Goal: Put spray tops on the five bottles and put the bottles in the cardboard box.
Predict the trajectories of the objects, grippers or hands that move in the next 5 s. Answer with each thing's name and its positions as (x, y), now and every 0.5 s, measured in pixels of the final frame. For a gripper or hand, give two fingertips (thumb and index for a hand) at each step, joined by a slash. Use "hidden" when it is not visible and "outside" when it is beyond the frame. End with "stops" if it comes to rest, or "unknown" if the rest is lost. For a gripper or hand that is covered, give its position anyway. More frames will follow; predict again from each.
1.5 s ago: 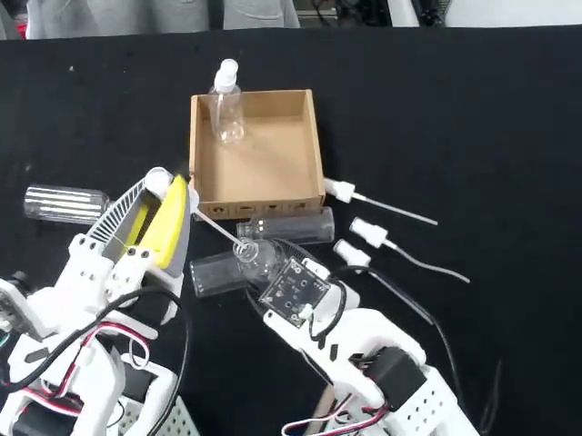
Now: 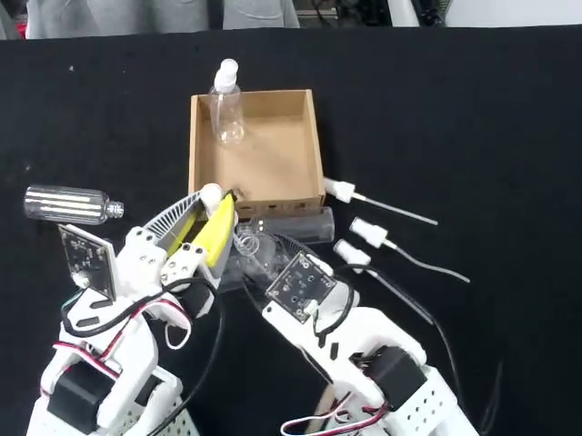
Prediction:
white spray top: (226, 218) (234, 224) (241, 231) (248, 237) (251, 234) (251, 231) (249, 228) (258, 229) (262, 236) (266, 243) (269, 240)
left gripper: (206, 189)/(232, 193) (206, 191)/(238, 196) (206, 193)/(243, 200) (206, 195)/(249, 203) (158, 180)/(202, 178) (140, 177)/(184, 171) (168, 192)/(210, 188) (198, 205)/(239, 206) (200, 207)/(241, 209) (184, 207)/(226, 207) (136, 213)/(174, 204)
right gripper: (240, 270)/(274, 233) (240, 270)/(274, 233) (240, 270)/(274, 232) (240, 270)/(274, 232) (240, 269)/(274, 232) (239, 268)/(274, 230) (236, 264)/(271, 228) (237, 262)/(275, 228) (236, 263)/(276, 229) (237, 262)/(278, 230) (242, 257)/(285, 229)

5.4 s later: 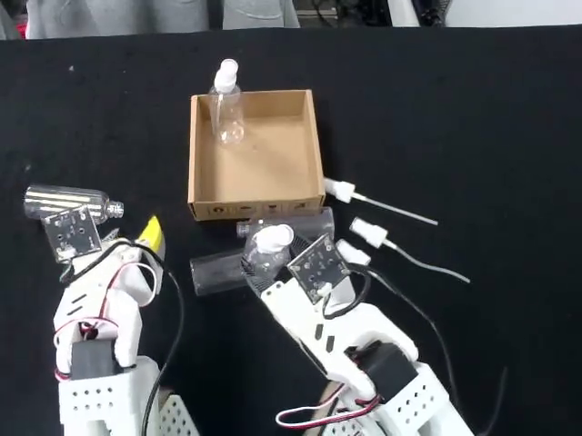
white spray top: (270, 241) (271, 240) (276, 230) (267, 201) (248, 165) (228, 128) (219, 115) (219, 109) (222, 107) (225, 108) (227, 108)
clear plastic bottle: (267, 256) (268, 255) (268, 241) (257, 214) (242, 183) (227, 152) (221, 140) (222, 136) (226, 135) (228, 135) (231, 135)
left gripper: (119, 227)/(155, 215) (123, 239)/(155, 228) stops
right gripper: (242, 258)/(286, 230) (243, 258)/(287, 230) (240, 239)/(285, 213) (231, 209)/(274, 186) (220, 182)/(258, 161) (208, 154)/(243, 135) (200, 146)/(236, 129) (201, 141)/(238, 126) (205, 140)/(244, 126) (207, 142)/(250, 126) (209, 144)/(255, 126)

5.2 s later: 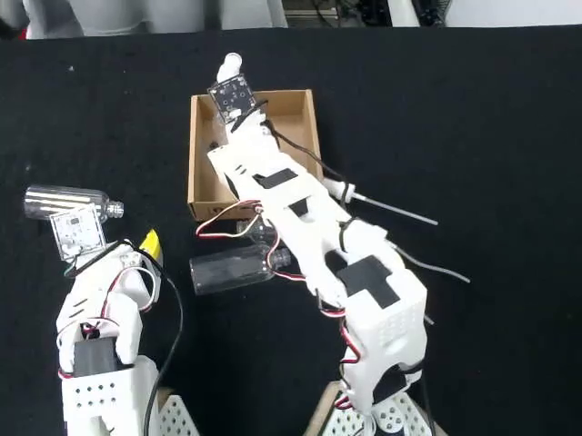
clear plastic bottle: (288, 227) (288, 227) (288, 227) (288, 227) (288, 227) (288, 227) (288, 227) (288, 227) (288, 227) (287, 233) (286, 243)
clear plastic bottle: (237, 269) (237, 269) (237, 269) (237, 269) (237, 269) (237, 269) (237, 269) (237, 269) (237, 269) (231, 268) (223, 269)
right gripper: (210, 145)/(257, 126) (210, 147)/(258, 126) (209, 148)/(258, 126) (228, 162)/(275, 142) (248, 176)/(292, 157) (262, 197)/(304, 177) (263, 226)/(297, 197) (264, 243)/(288, 206) (267, 250)/(284, 210) (269, 256)/(286, 212) (272, 262)/(291, 215)

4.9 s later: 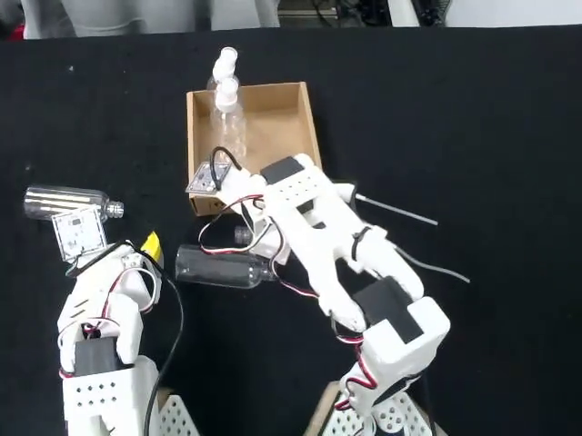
clear plastic bottle: (286, 239) (286, 259) (289, 264) (289, 267) (287, 266) (287, 259) (322, 240) (362, 221) (384, 214) (375, 225) (335, 224)
white spray top: hidden hidden hidden hidden hidden hidden hidden hidden (369, 275) (361, 279) (327, 296)
white spray top: (397, 248) (397, 248) (397, 248) (397, 248) (397, 248) (397, 248) (397, 248) (397, 248) (397, 246) (399, 238) (400, 230)
right gripper: (271, 260)/(289, 213) (276, 271)/(297, 223) (278, 275)/(300, 235) (276, 279)/(296, 249) (275, 279)/(294, 251) (275, 273)/(296, 244) (308, 249)/(335, 229) (346, 224)/(379, 213) (367, 216)/(402, 208) (357, 228)/(392, 220) (315, 231)/(350, 218)

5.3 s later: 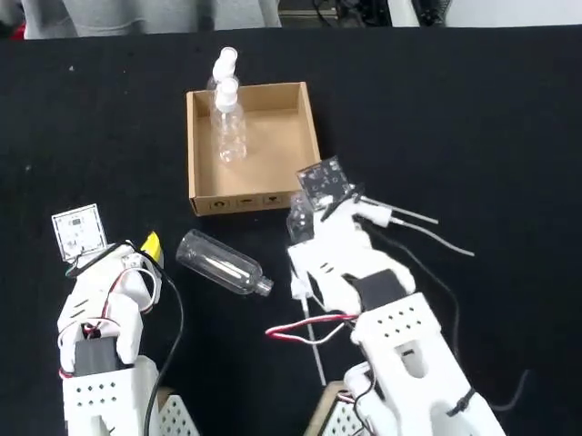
clear plastic bottle: (311, 223) (338, 211) (350, 223) (376, 221) (394, 221) (410, 221) (413, 220) (416, 219) stops
left gripper: (123, 241)/(154, 231) (123, 241)/(154, 231) (122, 242)/(153, 233) (148, 233)/(187, 233) (188, 235)/(228, 238) (232, 239)/(271, 243) (249, 249)/(285, 253) (266, 259)/(299, 262) (283, 270)/(314, 271) (285, 274)/(314, 271) (291, 274)/(312, 271)
right gripper: (290, 233)/(325, 217) (319, 215)/(356, 203) (327, 228)/(368, 221) (352, 223)/(396, 222) (369, 222)/(414, 225) (383, 221)/(429, 228) (385, 219)/(432, 227) (388, 217)/(435, 226) stops

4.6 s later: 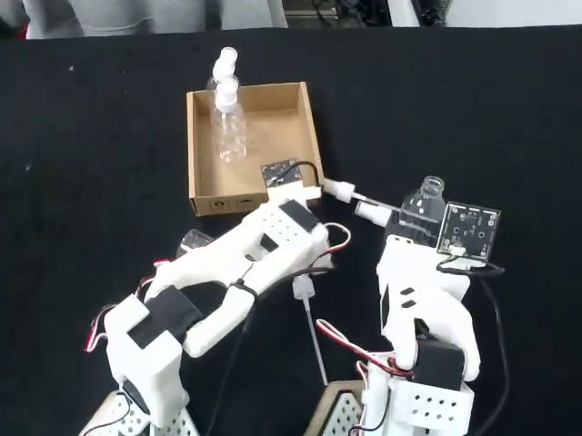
clear plastic bottle: (418, 218) (418, 218) (418, 218) (418, 218) (418, 218) (411, 218) (377, 217) (348, 222) (332, 233) (321, 241) (310, 244)
clear plastic bottle: hidden hidden hidden (53, 175) (111, 200) stops
white spray top: (307, 305) (308, 305) (306, 305) (300, 295) (290, 286) (262, 262) (225, 229) (196, 205) (193, 202) (195, 197) (197, 193)
left gripper: (286, 274)/(315, 271) (292, 273)/(311, 271) (292, 273)/(311, 271) (283, 263)/(302, 258) (269, 253)/(288, 246) (236, 227)/(254, 217) (192, 196)/(208, 181) (150, 179)/(153, 162) (145, 176)/(148, 160) (146, 172)/(148, 155) (149, 168)/(150, 150)
right gripper: (390, 215)/(437, 225) (390, 215)/(437, 225) (390, 215)/(437, 225) (390, 215)/(437, 225) (390, 215)/(437, 225) (384, 216)/(431, 224) (352, 220)/(398, 219) (325, 228)/(367, 217) (311, 242)/(351, 223) (302, 252)/(340, 224) (293, 257)/(331, 223)
human hand: outside outside outside (41, 157)/(79, 198) (52, 148)/(81, 199) outside outside outside outside outside outside

